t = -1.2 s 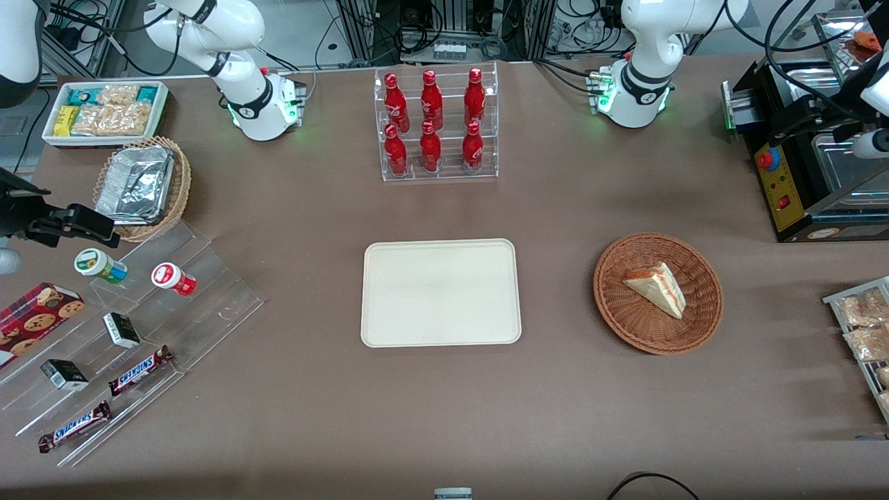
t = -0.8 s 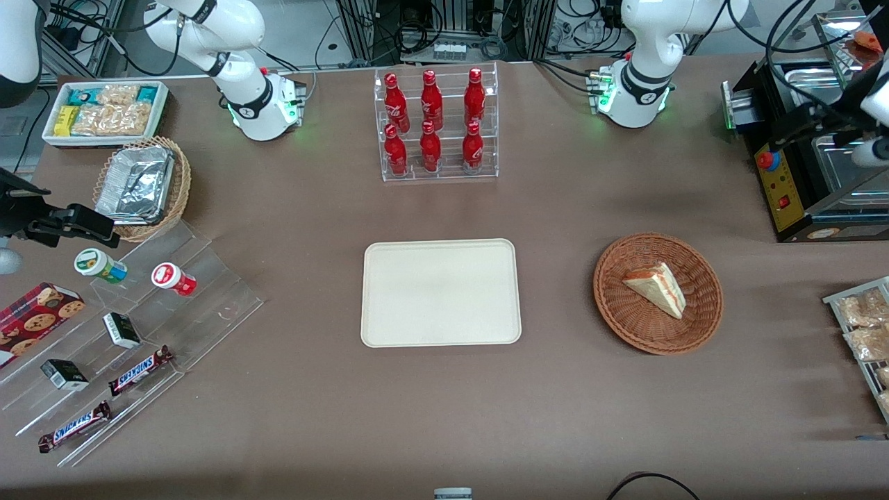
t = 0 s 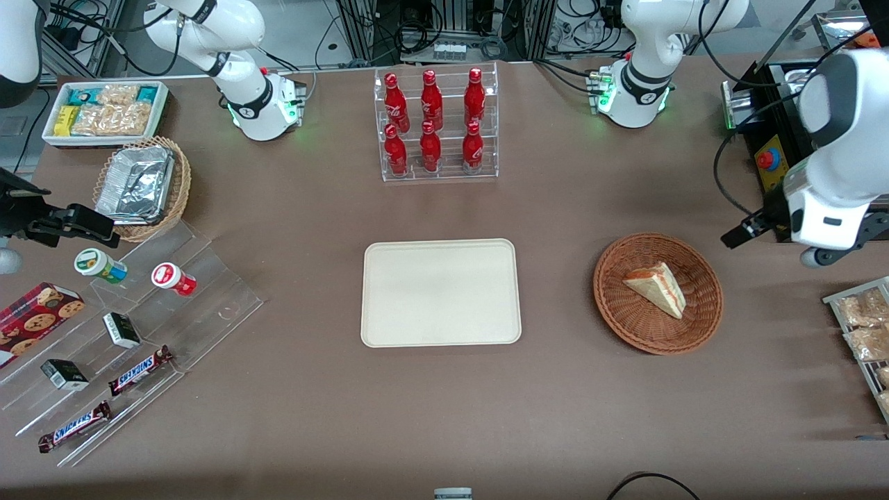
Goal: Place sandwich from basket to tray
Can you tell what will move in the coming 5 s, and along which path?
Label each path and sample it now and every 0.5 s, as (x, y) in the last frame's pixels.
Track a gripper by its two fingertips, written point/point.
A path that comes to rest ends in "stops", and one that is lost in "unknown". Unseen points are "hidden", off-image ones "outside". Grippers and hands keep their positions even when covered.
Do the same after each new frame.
triangular sandwich: (657, 289) (657, 289) (657, 289) (657, 289) (657, 289) (654, 285) (592, 286) (528, 288) (471, 289) (444, 288) (439, 283)
gripper: (726, 242)/(763, 217) (663, 280)/(692, 252) (658, 286)/(683, 260) (652, 295)/(675, 269) (651, 294)/(667, 275) (654, 283)/(661, 275) (607, 265)/(613, 261) (522, 265)/(529, 263) (457, 274)/(463, 272) (441, 276)/(447, 276) (438, 273)/(445, 273)

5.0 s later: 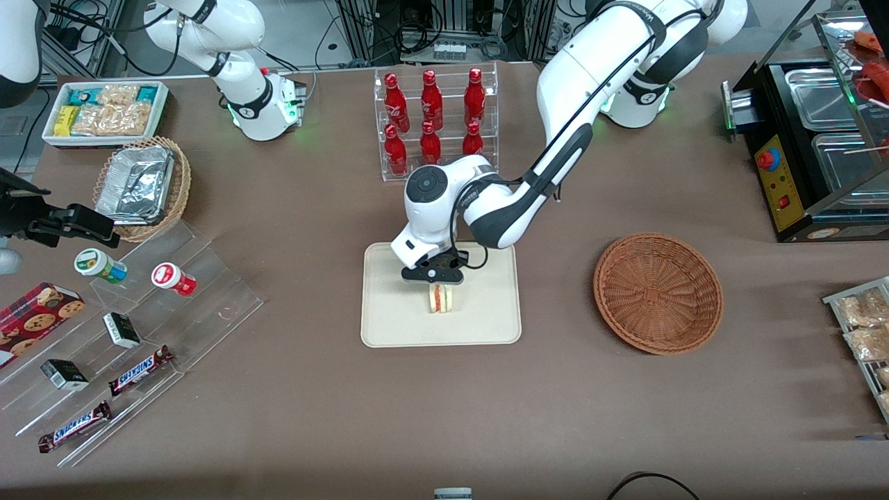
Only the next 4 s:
gripper: (438, 273)/(444, 273) (426, 278)/(455, 279) (443, 284)/(484, 278) (531, 286)/(574, 267) (637, 264)/(683, 240) (713, 227)/(765, 208) (773, 188)/(830, 173) (790, 159)/(850, 148) (796, 128)/(856, 121)

